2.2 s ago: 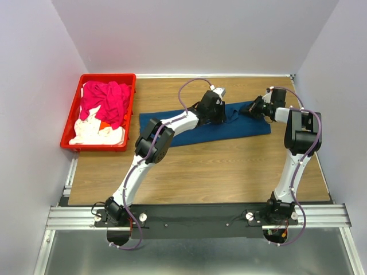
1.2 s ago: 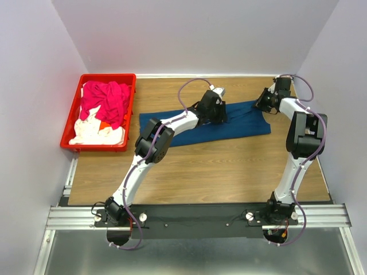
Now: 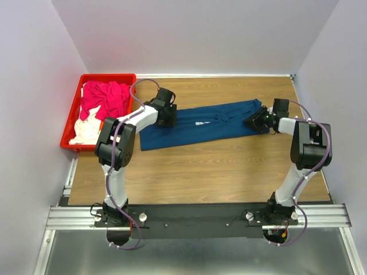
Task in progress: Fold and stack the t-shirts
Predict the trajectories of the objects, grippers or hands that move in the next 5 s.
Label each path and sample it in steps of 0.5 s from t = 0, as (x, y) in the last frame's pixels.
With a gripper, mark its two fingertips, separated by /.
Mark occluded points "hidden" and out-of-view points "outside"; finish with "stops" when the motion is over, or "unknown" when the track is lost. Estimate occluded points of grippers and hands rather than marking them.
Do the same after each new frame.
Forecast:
blue t-shirt: (204, 124) (198, 124) (204, 131) (204, 129) (204, 129) (205, 131) (210, 131) stops
robot's left gripper: (162, 124)/(173, 125) (166, 142)/(175, 142) (189, 170)/(198, 172) (187, 134)/(200, 137) (163, 144)/(176, 144) (169, 162)/(182, 163) (173, 169)/(186, 171) (175, 172)/(188, 174) (177, 174)/(190, 177) (179, 174)/(189, 177) (183, 176)/(188, 177)
robot's right gripper: (244, 121)/(247, 125) (239, 101)/(242, 105) (223, 89)/(225, 92) (225, 88)/(229, 92) (208, 136)/(211, 137) (214, 151)/(217, 152) (223, 155)/(230, 156) (222, 181)/(231, 181) (224, 185)/(231, 185) (227, 185)/(227, 185) (227, 185)/(227, 185)

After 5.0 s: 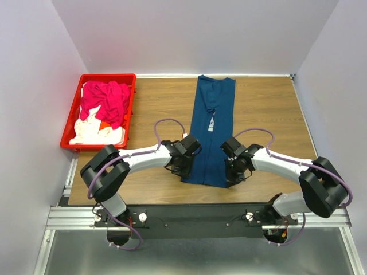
blue t-shirt: (210, 131) (210, 131) (210, 131) (209, 129) (209, 124) (209, 119) (209, 116) (209, 116) (209, 116) (207, 118) (206, 120)
robot's left gripper: (183, 176)/(188, 177) (182, 176)/(189, 178) (185, 178)/(185, 178) (186, 168)/(186, 168) (191, 118)/(191, 118) (190, 119)/(190, 119) (187, 121)/(190, 121) (188, 122)/(193, 122) (199, 138)/(199, 138) (197, 141)/(197, 141) (192, 137)/(194, 137)
robot's right gripper: (227, 185)/(227, 185) (227, 185)/(227, 185) (226, 186)/(226, 186) (227, 163)/(227, 163) (235, 124)/(235, 124) (233, 123)/(233, 123) (231, 124)/(232, 124) (220, 121)/(221, 121) (212, 131)/(212, 131) (213, 106)/(213, 106) (218, 116)/(218, 116)

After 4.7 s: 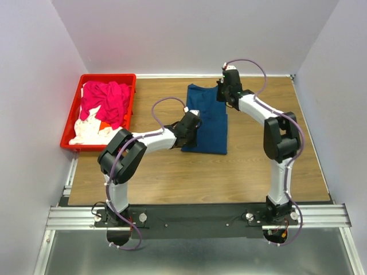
robot's left gripper: (194, 143)/(195, 143) (191, 132)/(191, 132) (181, 147)/(181, 147) (182, 140)/(184, 139) (172, 137)/(178, 135) (166, 141)/(180, 139) (164, 141)/(179, 141) (165, 142)/(180, 142) (165, 141)/(180, 142) (171, 147)/(181, 148) (173, 148)/(181, 149)
robot's right gripper: (217, 97)/(217, 97) (218, 134)/(218, 134) (224, 145)/(224, 145) (191, 144)/(191, 144) (193, 150)/(193, 150) (209, 145)/(216, 147) (214, 154)/(222, 154) (214, 154)/(222, 154) (217, 155)/(217, 155) stops

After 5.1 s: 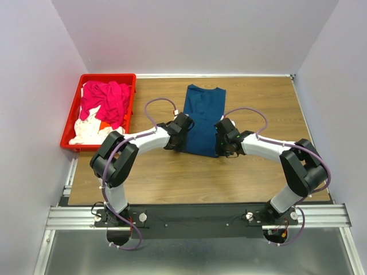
blue t-shirt: (201, 121) (203, 124) (204, 155) (206, 138) (206, 135) (206, 131) stops
robot's left gripper: (174, 148)/(181, 149) (179, 152)/(179, 152) (180, 185)/(180, 185) (182, 136)/(182, 136) (188, 116)/(188, 116) (184, 114)/(184, 114) (186, 115)/(186, 115) (174, 115)/(187, 114) (196, 110)/(199, 110) (186, 111)/(189, 110) (195, 103)/(200, 102)
robot's right gripper: (217, 155)/(217, 155) (218, 159)/(218, 159) (227, 184)/(227, 184) (231, 138)/(231, 138) (234, 121)/(234, 121) (228, 119)/(228, 119) (227, 120)/(230, 120) (228, 104)/(236, 104) (219, 116)/(223, 116) (218, 112)/(221, 113) (215, 100)/(217, 102)

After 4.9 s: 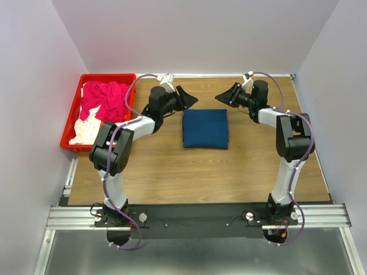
blue t-shirt: (206, 129) (206, 129) (206, 129) (205, 130) (205, 130) (205, 130) (205, 130) (205, 130) (214, 124) (229, 114) (244, 104)
robot's left gripper: (191, 100)/(197, 99) (190, 119)/(193, 117) (196, 113)/(200, 112) (190, 145)/(193, 142) (180, 124)/(186, 122) (152, 108)/(165, 106) (149, 110)/(165, 110) (147, 112)/(164, 113) stops
robot's right gripper: (216, 98)/(218, 99) (216, 109)/(217, 112) (217, 112)/(218, 115) (215, 138)/(217, 141) (194, 133)/(195, 136) (191, 136)/(192, 140) (212, 120)/(220, 122) (225, 133)/(233, 134) (223, 136)/(223, 136) (241, 122)/(241, 122) (266, 103)/(273, 103)

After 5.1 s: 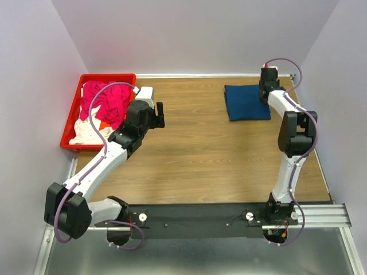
blue t-shirt: (247, 103) (247, 103) (249, 102) (262, 97) (279, 92) (285, 93) stops
robot's left gripper: (147, 114)/(163, 115) (146, 114)/(162, 115) (145, 115)/(161, 115) (144, 115)/(160, 115) (145, 118)/(160, 119) (144, 118)/(159, 118) (138, 110)/(155, 110) (128, 94)/(144, 92) (94, 114)/(115, 109) (99, 120)/(120, 115) (99, 119)/(120, 114)
robot's right gripper: (266, 99)/(273, 99) (228, 103)/(236, 101) (230, 110)/(233, 109) (248, 103)/(248, 103) (262, 96)/(262, 96) (268, 99)/(273, 98) (244, 84)/(262, 84) (244, 106)/(262, 109) (275, 114)/(295, 119) (276, 116)/(297, 121) (275, 118)/(296, 123)

